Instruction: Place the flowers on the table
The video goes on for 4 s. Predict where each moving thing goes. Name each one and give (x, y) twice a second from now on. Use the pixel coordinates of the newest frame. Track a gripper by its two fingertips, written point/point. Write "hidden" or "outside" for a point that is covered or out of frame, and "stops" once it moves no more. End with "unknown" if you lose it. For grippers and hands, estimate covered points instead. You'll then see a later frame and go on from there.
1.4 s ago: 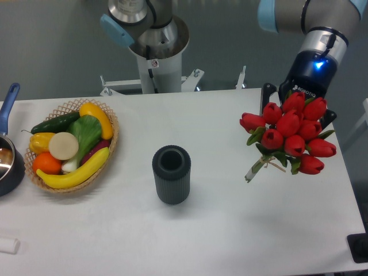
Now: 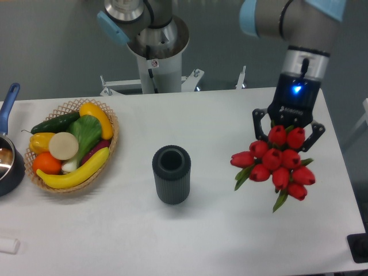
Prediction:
red tulip bouquet: (277, 164) (271, 180) (264, 195) (256, 209) (253, 221) (252, 225) stops
gripper: (288, 166)/(267, 160) (280, 176)/(262, 171) (283, 190)/(267, 184) (270, 205)/(256, 198) (265, 220)/(251, 212) (272, 226)/(250, 212) (304, 227)/(268, 210) (341, 176)/(302, 160) (351, 138)/(316, 120)

